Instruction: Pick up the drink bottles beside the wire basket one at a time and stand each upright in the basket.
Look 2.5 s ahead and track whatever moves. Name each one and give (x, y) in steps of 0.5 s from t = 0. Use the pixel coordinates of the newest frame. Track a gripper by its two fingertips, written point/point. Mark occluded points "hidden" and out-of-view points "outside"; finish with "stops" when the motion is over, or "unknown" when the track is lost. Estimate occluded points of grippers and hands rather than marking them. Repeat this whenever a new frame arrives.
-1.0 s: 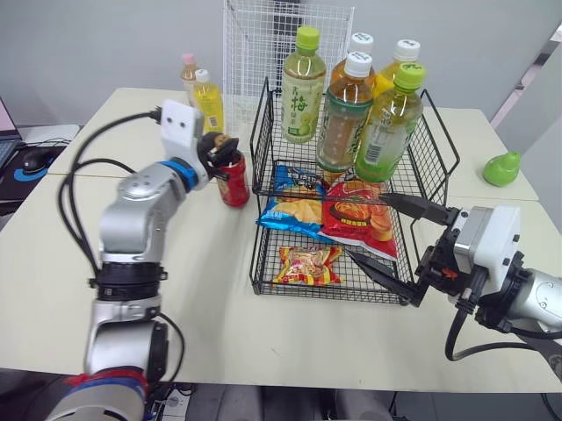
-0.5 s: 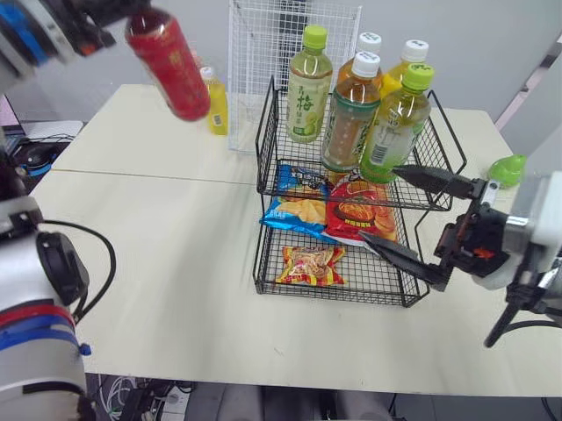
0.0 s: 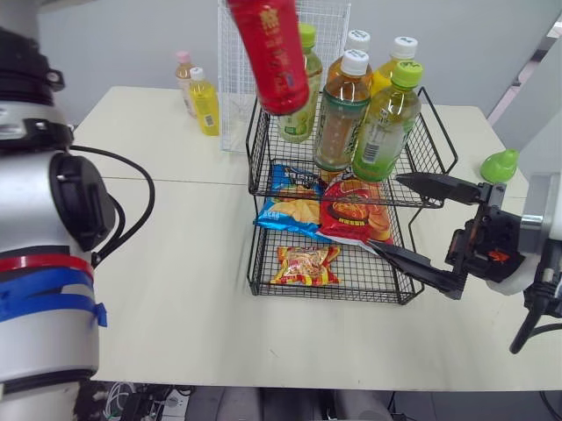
red-labelled drink bottle: (270, 46) (280, 84) (291, 114) (293, 114) stops
left gripper: outside outside (315, 60)/(303, 41) (294, 51)/(276, 19) (243, 58)/(220, 25) (198, 116)/(165, 92)
right gripper: (394, 178)/(366, 241) (402, 165)/(370, 227) (408, 155)/(374, 214) (423, 147)/(385, 208) (507, 84)/(458, 152) (550, 81)/(518, 141)

